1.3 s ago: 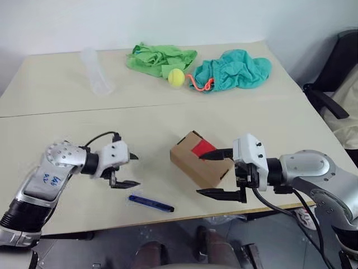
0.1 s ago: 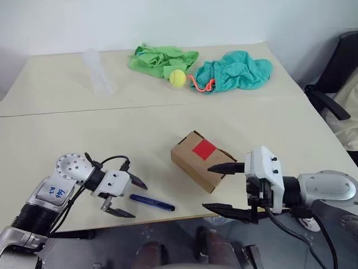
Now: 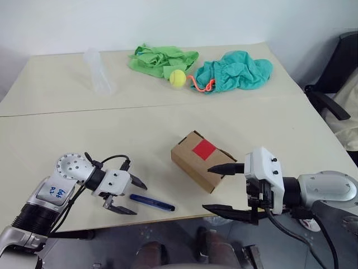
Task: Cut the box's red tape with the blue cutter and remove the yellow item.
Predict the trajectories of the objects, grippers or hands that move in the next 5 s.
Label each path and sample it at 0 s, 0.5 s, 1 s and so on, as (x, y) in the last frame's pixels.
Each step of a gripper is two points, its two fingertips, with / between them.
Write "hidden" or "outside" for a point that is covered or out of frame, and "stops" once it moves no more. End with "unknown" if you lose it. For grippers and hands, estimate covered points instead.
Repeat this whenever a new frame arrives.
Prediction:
blue cutter: (152, 202) (154, 202) (156, 202) (158, 201) (156, 196) (148, 195) (145, 193) (148, 189) (151, 187) (152, 189) (152, 191)
cardboard box with red tape: (204, 161) (205, 161) (206, 161) (208, 161) (204, 161) (198, 161) (196, 161) (198, 161) stops
left gripper: (147, 189)/(137, 214) (148, 191)/(141, 209) (150, 194)/(145, 205) (152, 194)/(149, 201) (148, 192)/(147, 198) (141, 192)/(140, 198) (137, 190)/(137, 196) (140, 186)/(140, 192) (142, 185)/(141, 191) (142, 186)/(142, 193) (144, 184)/(146, 205)
right gripper: (207, 170)/(202, 206) (208, 169)/(203, 204) (209, 167)/(204, 202) (209, 161)/(204, 197) (183, 170)/(183, 198) (168, 180)/(173, 197) (160, 186)/(166, 195) (159, 185)/(161, 191) (163, 182)/(165, 188) (164, 182)/(167, 188) (165, 183)/(168, 190)

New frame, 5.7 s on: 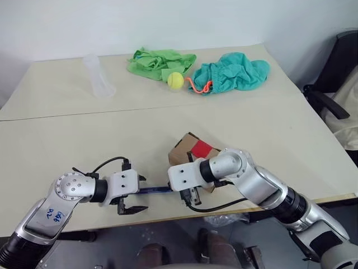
blue cutter: (153, 190) (153, 189) (151, 190) (151, 191) (151, 192) (151, 192) (152, 192) (149, 194) (148, 199) (146, 199) (143, 200)
cardboard box with red tape: (201, 162) (201, 161) (200, 161) (200, 160) (200, 159) (199, 158) (200, 159) (200, 159) (200, 156) (198, 154) (196, 153)
left gripper: (147, 179)/(148, 207) (147, 186)/(148, 205) (146, 187)/(147, 200) (145, 189)/(146, 197) (145, 190)/(146, 197) (144, 191)/(145, 197) (145, 191)/(145, 195) (143, 186)/(145, 197) (139, 184)/(145, 211) (136, 184)/(140, 211) (134, 190)/(138, 213)

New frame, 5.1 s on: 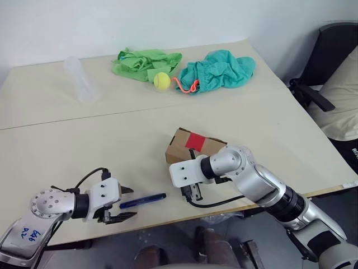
blue cutter: (143, 201) (141, 203) (143, 207) (145, 206) (145, 204) (145, 203) (147, 203) (148, 202) (149, 202) (150, 201) (151, 198)
left gripper: (134, 191)/(137, 213) (133, 199)/(135, 215) (134, 206)/(135, 215) (135, 206)/(136, 213) (136, 204)/(138, 211) (136, 203)/(137, 210) (138, 203)/(139, 210) (139, 202)/(140, 209) (139, 201)/(140, 208) (140, 200)/(141, 207) (141, 198)/(143, 204)
right gripper: (172, 180)/(175, 187) (171, 181)/(174, 187) (169, 181)/(173, 188) (167, 186)/(170, 194) (164, 193)/(167, 200) (159, 196)/(162, 202) (161, 196)/(163, 202) (163, 195)/(166, 201) (162, 194)/(165, 200) (160, 193)/(164, 198) (163, 190)/(166, 195)

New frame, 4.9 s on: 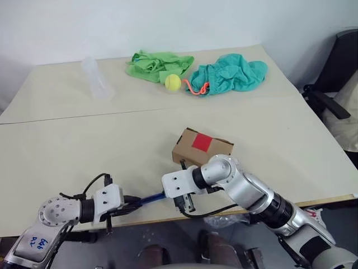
blue cutter: (151, 199) (152, 196) (153, 192) (150, 181) (160, 140) (165, 129) (168, 126) (167, 128) (168, 115) (196, 95) (225, 101)
left gripper: (141, 198)/(143, 205) (142, 195)/(144, 202) (144, 192)/(145, 198) (143, 181)/(144, 187) (152, 141)/(155, 146) (158, 129)/(161, 135) (161, 128)/(164, 133) (159, 129)/(162, 135) (143, 112)/(158, 129) (135, 114)/(152, 132) (180, 136)/(186, 145)
right gripper: (163, 192)/(166, 197) (165, 182)/(167, 186) (166, 172)/(167, 175) (177, 146)/(176, 150) (175, 124)/(174, 128) (172, 121)/(170, 126) (169, 123)/(166, 130) (175, 122)/(173, 126) (177, 109)/(176, 113) (204, 91)/(203, 94) (234, 98)/(233, 103)

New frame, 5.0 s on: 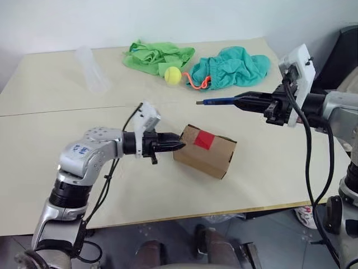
blue cutter: (225, 101) (222, 117) (217, 122) (216, 123) (219, 126) (220, 126) (224, 129) (225, 130) (225, 129) (228, 132) (228, 132)
left gripper: (180, 136)/(186, 145) (187, 145)/(192, 150) (189, 144)/(194, 149) (188, 144)/(193, 149) (190, 144)/(194, 149) (191, 144)/(196, 149) (192, 145)/(197, 150) (193, 145)/(198, 149) (193, 144)/(198, 149) stops
right gripper: (234, 98)/(233, 103) (228, 113)/(226, 118) (222, 117)/(220, 123) (220, 119)/(219, 124) (223, 122)/(222, 127) (225, 122)/(224, 128) (232, 125)/(228, 131) (235, 126)/(231, 133) (235, 125)/(231, 132) (241, 128)/(235, 138) (241, 128)/(236, 138)

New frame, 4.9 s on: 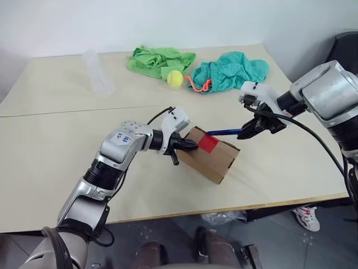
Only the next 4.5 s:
blue cutter: (228, 132) (228, 131) (230, 133) (235, 137) (228, 133) (221, 127) (224, 129) (232, 132) (246, 139) (249, 137)
right gripper: (241, 128)/(237, 138) (241, 128)/(236, 137) (244, 129)/(239, 140) (251, 134)/(246, 146) (243, 129)/(238, 140) (234, 123)/(230, 134) (239, 123)/(235, 135) (246, 126)/(244, 138) (257, 134)/(255, 146) (265, 132)/(262, 143)

